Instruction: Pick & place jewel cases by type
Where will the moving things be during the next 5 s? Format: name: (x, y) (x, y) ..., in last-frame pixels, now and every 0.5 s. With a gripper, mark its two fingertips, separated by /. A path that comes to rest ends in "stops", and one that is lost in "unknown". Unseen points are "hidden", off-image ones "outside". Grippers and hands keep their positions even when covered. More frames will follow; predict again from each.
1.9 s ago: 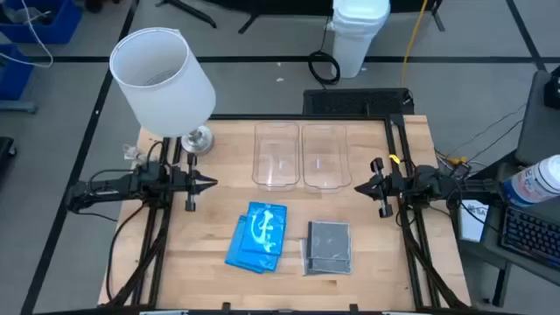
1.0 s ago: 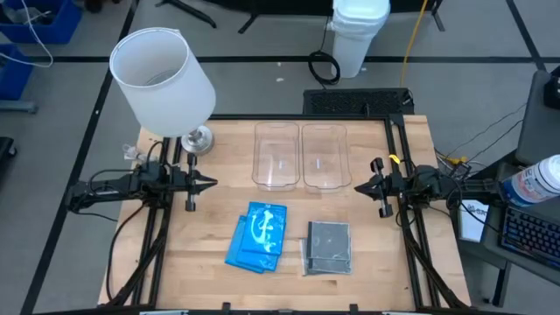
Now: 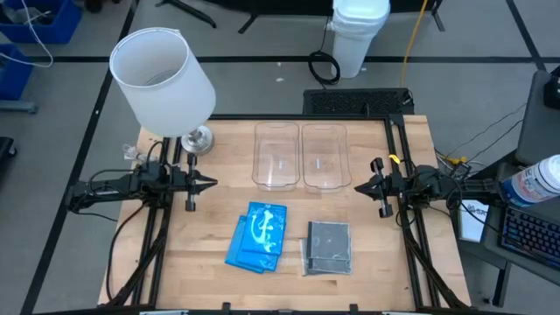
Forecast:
robot's left gripper: (219, 181)/(219, 183) (219, 181)/(219, 183) (219, 181)/(219, 183) (219, 181)/(219, 183) (219, 181)/(219, 183) (219, 181)/(219, 183) (219, 181)/(219, 183) (219, 181)/(219, 183) (227, 190)/(227, 192) (265, 214)/(265, 216) (302, 236)/(300, 238)

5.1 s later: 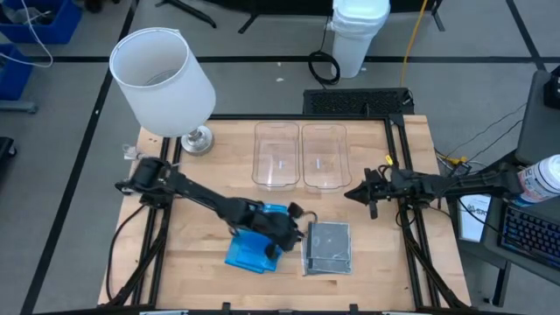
blue plastic disc case: (264, 228) (264, 228) (264, 228) (264, 228) (264, 228) (264, 228) (264, 228) (264, 228) (264, 228) (269, 228) (279, 226)
robot's left gripper: (306, 236)/(304, 240) (311, 245)/(303, 255) (315, 251)/(309, 262) (314, 252)/(310, 260) (313, 253)/(313, 253) (310, 256)/(309, 257) (308, 260)/(308, 261) (311, 261)/(308, 266) (313, 252)/(308, 263) (314, 251)/(305, 262) (315, 244)/(308, 254)
robot's right gripper: (345, 197)/(345, 197) (345, 198)/(345, 198) (345, 198)/(345, 198) (352, 205)/(352, 205) (358, 228)/(358, 228) (347, 224)/(348, 218) (348, 228)/(349, 221) (348, 224)/(350, 216) (350, 226)/(351, 218) stops

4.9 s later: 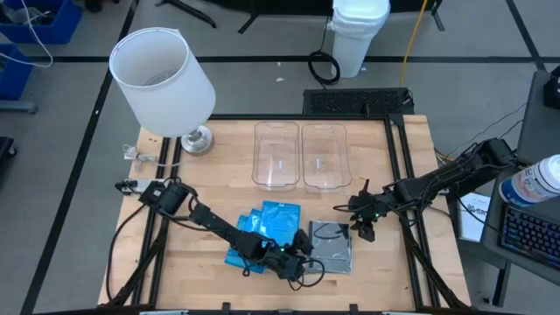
robot's left gripper: (315, 248)/(307, 258) (313, 251)/(306, 260) (309, 245)/(306, 260) (324, 251)/(319, 264) (322, 246)/(318, 259) (323, 245)/(318, 259) (318, 253)/(313, 266) (320, 254)/(315, 266) (320, 254)/(315, 266) (318, 251)/(312, 263) (315, 247)/(308, 257)

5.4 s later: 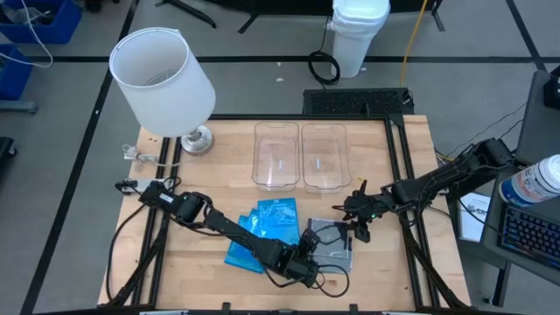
black-spined CD jewel case: (327, 238) (330, 236) (331, 236) (331, 238) (328, 236) (326, 234) (323, 229) (322, 223) (318, 209) (316, 195) (316, 184)
robot's left gripper: (316, 243)/(309, 253) (317, 240)/(310, 248) (318, 235)/(311, 244) (319, 235)/(314, 240) (318, 232)/(316, 234) (317, 232)/(315, 233) (312, 229)/(311, 229) (308, 225)/(307, 225) (304, 216)/(303, 217) (301, 199)/(300, 199) (302, 186)/(301, 187)
robot's right gripper: (342, 228)/(343, 221) (343, 229)/(343, 221) (345, 233)/(345, 225) (345, 233)/(344, 226) (344, 233)/(343, 226) (341, 233)/(339, 226) (341, 223)/(338, 214) (344, 196)/(344, 186) (359, 204)/(355, 194) (353, 181)/(350, 175) (344, 178)/(341, 174)

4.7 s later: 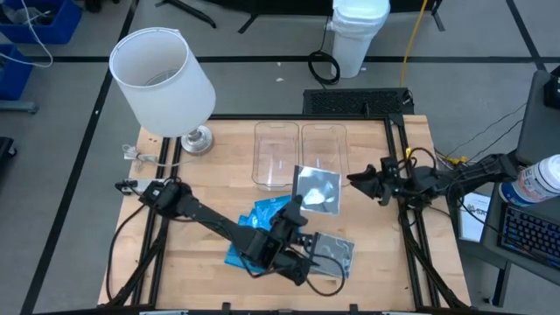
black-spined CD jewel case: (317, 190) (316, 179) (314, 177) (315, 176) (314, 172) (314, 170) (314, 170) (316, 170) (315, 174) (310, 179) (304, 183)
robot's left gripper: (301, 193)/(300, 193) (302, 183)/(301, 184) (302, 182)/(301, 183) (301, 181)/(300, 181) (301, 176)/(300, 177) (302, 175)/(301, 176) (302, 175)/(301, 176) (302, 175)/(301, 176) (302, 191)/(297, 194) (249, 201)/(253, 220) (248, 255)/(247, 256)
robot's right gripper: (349, 180)/(347, 176) (341, 177)/(338, 174) (336, 176)/(333, 173) (340, 176)/(336, 173) (339, 175)/(336, 172) (338, 180)/(333, 177) (333, 182)/(330, 179) (332, 183)/(331, 181) (332, 182)/(331, 181) (331, 187)/(331, 186) (320, 183)/(320, 182)

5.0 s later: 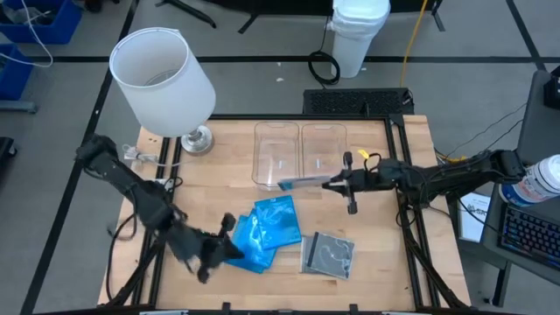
black-spined CD jewel case: (304, 183) (305, 154) (325, 134) (323, 153) (316, 163) (317, 165) (319, 167) stops
robot's left gripper: (248, 255)/(247, 256) (245, 214)/(244, 215) (243, 216)/(243, 218) (243, 218)/(242, 220) (242, 219)/(242, 220) (242, 219)/(242, 220) (243, 218)/(242, 221) (243, 219)/(242, 220) (242, 219)/(242, 219) (248, 213)/(248, 214) (248, 214)/(248, 215)
robot's right gripper: (320, 183)/(320, 182) (325, 153)/(325, 152) (340, 148)/(341, 147) (334, 163)/(335, 163) (325, 169)/(327, 170) (326, 164)/(330, 164) (330, 173)/(334, 173) (332, 177)/(336, 176) (331, 164)/(334, 160) (328, 156)/(328, 155) (337, 215)/(337, 215)

